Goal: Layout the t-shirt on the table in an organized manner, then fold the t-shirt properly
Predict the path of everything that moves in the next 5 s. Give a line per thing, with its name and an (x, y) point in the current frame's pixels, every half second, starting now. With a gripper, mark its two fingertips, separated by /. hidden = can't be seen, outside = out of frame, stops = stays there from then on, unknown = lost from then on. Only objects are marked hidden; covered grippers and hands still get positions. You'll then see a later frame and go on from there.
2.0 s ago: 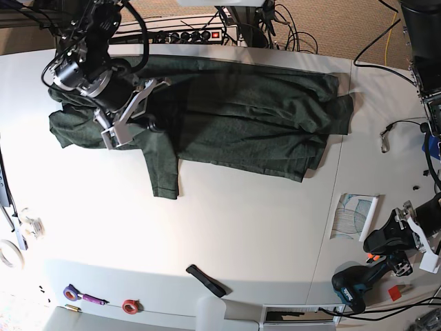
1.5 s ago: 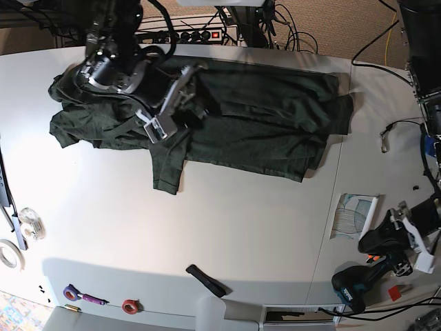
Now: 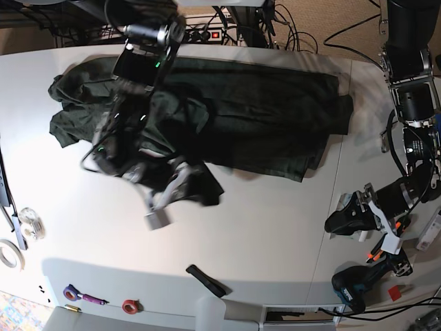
dark green t-shirt: (200, 114) (201, 112) (201, 112) (201, 112) (201, 112) (200, 112) (199, 111) (197, 111) (192, 110) (172, 107) (161, 106)
robot's left gripper: (339, 236)/(330, 234) (339, 237)/(331, 235) (340, 237)/(332, 234) (372, 195)/(362, 191) (366, 120)/(356, 117) (338, 128)/(328, 127) (322, 132)/(311, 130) (306, 136)/(294, 133) (299, 133)/(298, 132) (243, 133)/(242, 131) (187, 114)/(186, 112)
robot's right gripper: (221, 194)/(221, 194) (308, 151)/(307, 151) (320, 146)/(307, 164) (223, 211)/(205, 219) (181, 194)/(164, 198) (96, 164)/(82, 160) (70, 137)/(57, 132) (53, 134)/(39, 129) stops

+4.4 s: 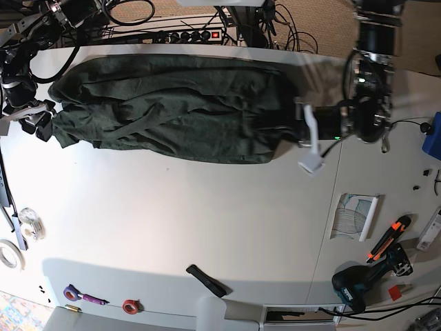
dark green t-shirt: (175, 108) (163, 106) (156, 105) (156, 105) (156, 105) (156, 105) (156, 105) (156, 105) (156, 105) (152, 105) (147, 104)
robot's left gripper: (258, 132)/(257, 131) (198, 114)/(197, 112) (174, 113)/(173, 111) (172, 118)/(167, 108) (138, 101)/(134, 89) (239, 150)/(239, 150) (207, 127)/(207, 127) (177, 145)/(177, 144) (214, 145)/(214, 144) (215, 136)/(214, 136) (197, 133)/(197, 132)
robot's right gripper: (52, 134)/(39, 128) (52, 134)/(39, 128) (52, 134)/(39, 128) (53, 134)/(40, 128) (53, 134)/(40, 128) (53, 134)/(40, 128) (61, 132)/(48, 126) (61, 131)/(48, 126) (61, 131)/(48, 126) (63, 125)/(50, 120) (64, 122)/(51, 116)

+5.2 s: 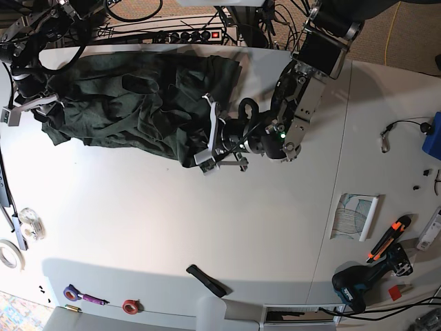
dark green t-shirt: (145, 104) (137, 99) (129, 96) stops
robot's left gripper: (192, 140)/(191, 139) (196, 134)/(196, 133) (164, 125)/(164, 124) (146, 133)/(146, 132) (143, 163)/(142, 162) (157, 191)/(156, 190) (196, 145)/(195, 145) (174, 127)/(173, 126) (174, 117)/(173, 116) stops
robot's right gripper: (64, 122)/(51, 117) (64, 122)/(51, 117) (64, 123)/(51, 117) (65, 124)/(52, 118) (66, 126)/(53, 121) (124, 148)/(123, 148) (159, 116)/(159, 116) (122, 126)/(122, 126) (140, 125)/(139, 125) (139, 99)/(138, 99) (168, 82)/(168, 82)

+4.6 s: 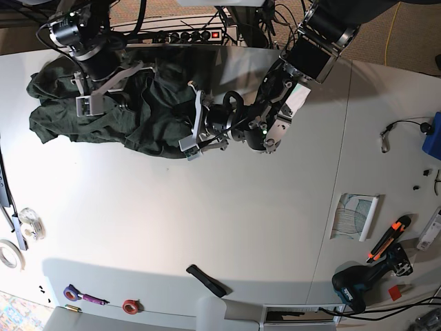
dark green t-shirt: (127, 98) (127, 98) (127, 97) (127, 97) (127, 97) (127, 97) (127, 97) (128, 97) (129, 97) (137, 98) (152, 98)
robot's left gripper: (174, 118)/(174, 117) (174, 118)/(174, 117) (176, 119)/(175, 119) (175, 120)/(175, 119) (176, 120)/(175, 119) (175, 120)/(175, 119) (175, 120)/(175, 119) (175, 120)/(175, 119) (170, 151)/(169, 150) (233, 169)/(232, 168) (235, 170)/(234, 169)
robot's right gripper: (140, 102)/(140, 102) (169, 73)/(168, 73) (150, 49)/(149, 49) (62, 61)/(61, 61) outside outside/(0, 94) (45, 111)/(41, 102) (60, 118)/(59, 109) (59, 118)/(59, 117) (85, 127)/(84, 127) (135, 121)/(133, 122)

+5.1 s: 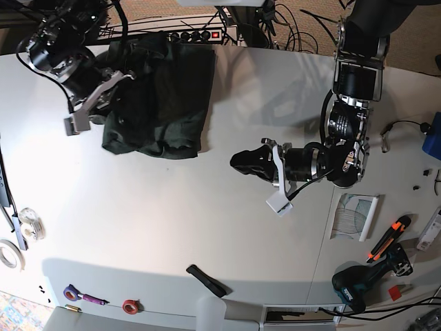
dark green t-shirt: (155, 98) (156, 99) (157, 100) (157, 100) (157, 100) (159, 100) (162, 100) (167, 99) (170, 96) stops
robot's left gripper: (235, 170)/(234, 169) (235, 166)/(235, 165) (236, 160)/(235, 159) (237, 159)/(236, 158) (237, 159)/(236, 158) (237, 160)/(236, 159) (239, 162)/(238, 161) (240, 165)/(239, 164) (240, 165)/(239, 164) (230, 175)/(230, 174) (157, 95)/(157, 94)
robot's right gripper: (138, 118)/(136, 119) (161, 137)/(158, 137) (191, 131)/(167, 137) (131, 126)/(106, 127) (99, 115)/(82, 111) (129, 125)/(114, 122) (137, 127)/(135, 127) (169, 94)/(167, 96) (206, 65)/(197, 72) (192, 110)/(180, 120) (136, 138)/(135, 138)

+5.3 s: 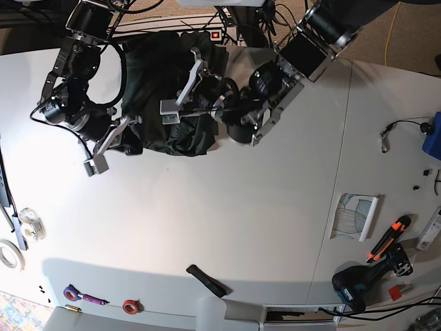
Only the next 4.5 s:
dark green t-shirt: (172, 94) (176, 105) (179, 116) (182, 125) stops
robot's left gripper: (164, 66)/(164, 65) (187, 94)/(187, 93) (204, 149)/(204, 148) (173, 151)/(173, 150) (188, 150)/(187, 150) (166, 159)/(165, 158) (187, 160)/(186, 159) (205, 167)/(204, 166) (208, 201)/(207, 200) (171, 153)/(171, 152)
robot's right gripper: (142, 145)/(141, 145) (143, 115)/(142, 115) (155, 93)/(155, 93) (145, 132)/(145, 132) (148, 131)/(148, 131) (170, 116)/(170, 116) (172, 111)/(172, 112) (177, 108)/(177, 108) (180, 97)/(179, 97) (163, 125)/(162, 125)

